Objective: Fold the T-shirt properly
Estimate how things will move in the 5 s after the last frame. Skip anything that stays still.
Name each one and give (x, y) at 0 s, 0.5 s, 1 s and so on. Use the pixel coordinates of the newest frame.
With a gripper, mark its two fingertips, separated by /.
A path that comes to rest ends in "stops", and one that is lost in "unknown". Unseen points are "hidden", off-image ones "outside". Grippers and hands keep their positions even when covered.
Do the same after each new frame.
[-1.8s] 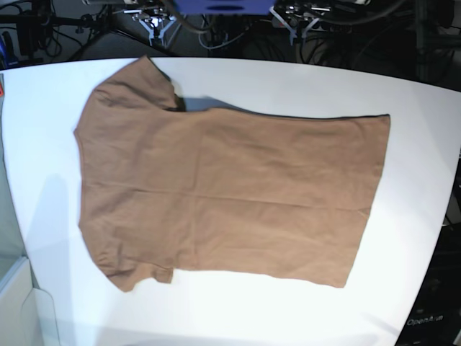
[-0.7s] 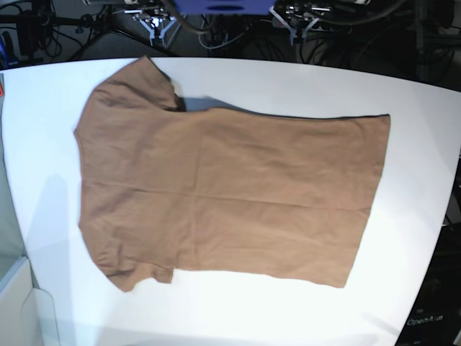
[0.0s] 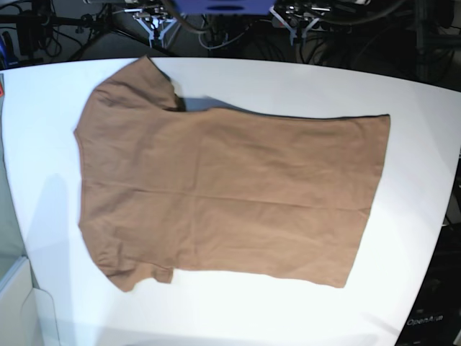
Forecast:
robot's left gripper: (290, 16)/(289, 16) (299, 27)/(298, 27) (304, 17)/(303, 17) outside outside outside (341, 36)/(339, 36) (365, 44)/(363, 44) (381, 49)/(380, 49) (382, 53)/(381, 53) (390, 53)/(389, 53)
robot's right gripper: (166, 17)/(166, 17) (163, 19)/(163, 19) (155, 8)/(154, 8) outside outside outside (111, 27)/(110, 27) (115, 66)/(91, 65) (116, 99)/(97, 92) (109, 95)/(95, 84) (129, 83)/(115, 72)

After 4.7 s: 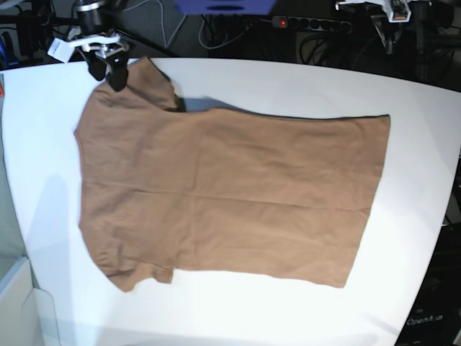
robot's left gripper: (384, 53)/(383, 53) (390, 53)/(389, 53) (391, 52)/(390, 52) (401, 50)/(400, 50) (401, 54)/(400, 55) (404, 83)/(401, 84) (407, 114)/(386, 119) (397, 115)/(378, 119) (390, 122)/(376, 126) (380, 127)/(378, 128) (383, 123)/(381, 123)
robot's right gripper: (116, 92)/(102, 82) (129, 82)/(115, 72) (137, 88)/(125, 79) (132, 86)/(129, 85) (137, 88)/(136, 88) (133, 91)/(133, 91) (132, 92)/(131, 91) (131, 92)/(130, 92) (131, 92)/(130, 92) (131, 92)/(130, 92) (115, 101)/(114, 101)

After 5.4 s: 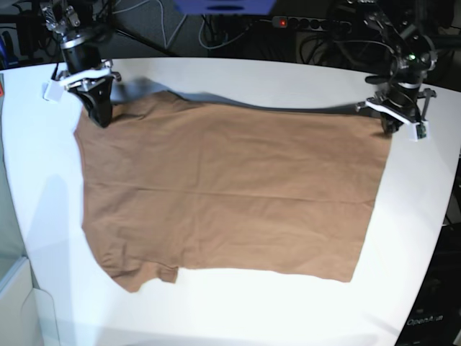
brown T-shirt: (223, 188) (224, 195) (219, 210) (218, 211) (218, 212) (218, 212) (218, 212) (218, 212) (218, 211) (216, 206) (222, 190)
robot's left gripper: (387, 131)/(385, 131) (378, 154)/(376, 155) (392, 195)/(390, 195) (382, 203)/(380, 203) (375, 219)/(373, 219) (376, 224)/(374, 225) (384, 220)/(361, 224) (376, 217)/(365, 219) (354, 200)/(353, 201) (351, 183)/(350, 183) (357, 150)/(356, 150)
robot's right gripper: (105, 127)/(104, 127) (115, 173)/(114, 172) (112, 201)/(111, 201) (104, 216)/(103, 215) (102, 222)/(101, 222) (102, 228)/(101, 228) (103, 220)/(102, 219) (105, 193)/(104, 193) (104, 172)/(103, 171) (105, 159)/(105, 159) (98, 149)/(97, 148)

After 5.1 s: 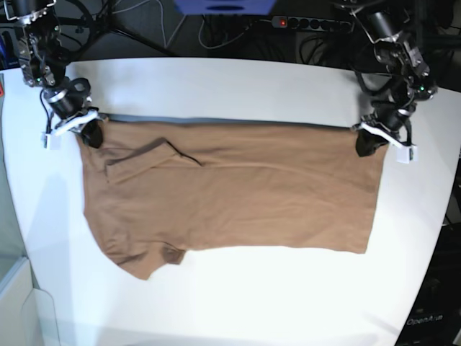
brown T-shirt: (223, 188) (230, 167) (231, 166) (232, 166) (232, 166) (232, 166) (232, 166) stops
robot's left gripper: (360, 143)/(359, 143) (371, 114)/(371, 114) stops
robot's right gripper: (98, 147)/(97, 147) (91, 126)/(90, 126) (102, 137)/(97, 137) (121, 149)/(110, 147) (123, 157)/(112, 156) (121, 154)/(110, 152) (133, 155)/(122, 154) (134, 161)/(133, 160) (133, 175)/(132, 175) (136, 193)/(135, 193) (155, 184)/(141, 187)

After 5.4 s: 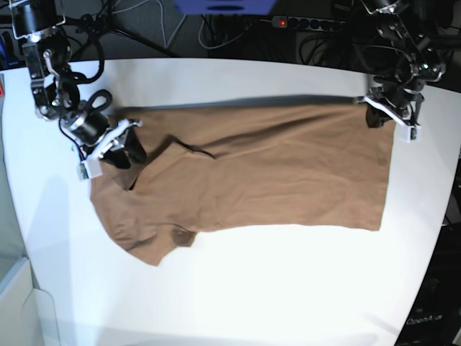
brown T-shirt: (233, 169) (233, 169) (237, 171) (237, 170) (246, 169) (246, 171) (243, 172) stops
robot's left gripper: (370, 115)/(369, 115) (370, 115)/(369, 115) (370, 115)/(369, 115) (371, 116)/(370, 116) (386, 123)/(385, 123) (389, 127)/(388, 127) (414, 143)/(413, 143) (432, 155)/(431, 155) (425, 190)/(417, 192) (419, 196)/(409, 198) (414, 174)/(403, 176)
robot's right gripper: (147, 170)/(133, 174) (153, 150)/(151, 151) (191, 161)/(189, 162) (168, 183)/(165, 184) (143, 148)/(140, 150) (131, 155)/(129, 156) (126, 156)/(124, 156) (128, 158)/(126, 159) (111, 230)/(99, 236) (135, 259)/(124, 263) (146, 267)/(127, 272)

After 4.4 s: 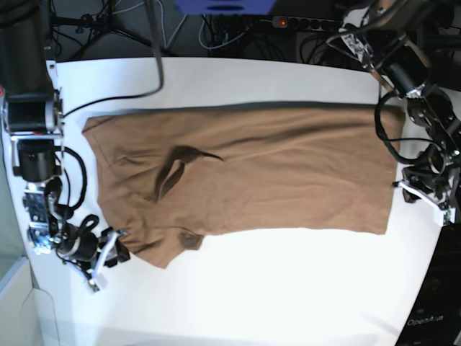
brown T-shirt: (240, 173) (240, 173) (240, 173) (240, 173) (242, 166) (243, 158) (244, 157) (245, 157) (247, 154) (249, 149) (251, 144)
robot's left gripper: (418, 196)/(407, 198) (416, 180)/(405, 182) (406, 174)/(396, 175) (378, 185)/(371, 185) (371, 175)/(370, 175) (375, 156)/(374, 156) (376, 155)/(375, 155) (376, 155)/(375, 155) (376, 153)/(375, 153) (380, 137)/(379, 137) (385, 136)/(384, 136)
robot's right gripper: (124, 264)/(113, 268) (145, 265)/(127, 270) (119, 249)/(113, 250) (119, 227)/(116, 227) (111, 206)/(108, 207) (93, 188)/(91, 189) (100, 181)/(97, 182) (120, 141)/(117, 142) (123, 121)/(120, 123) (125, 107)/(122, 108) (124, 105)/(121, 106)

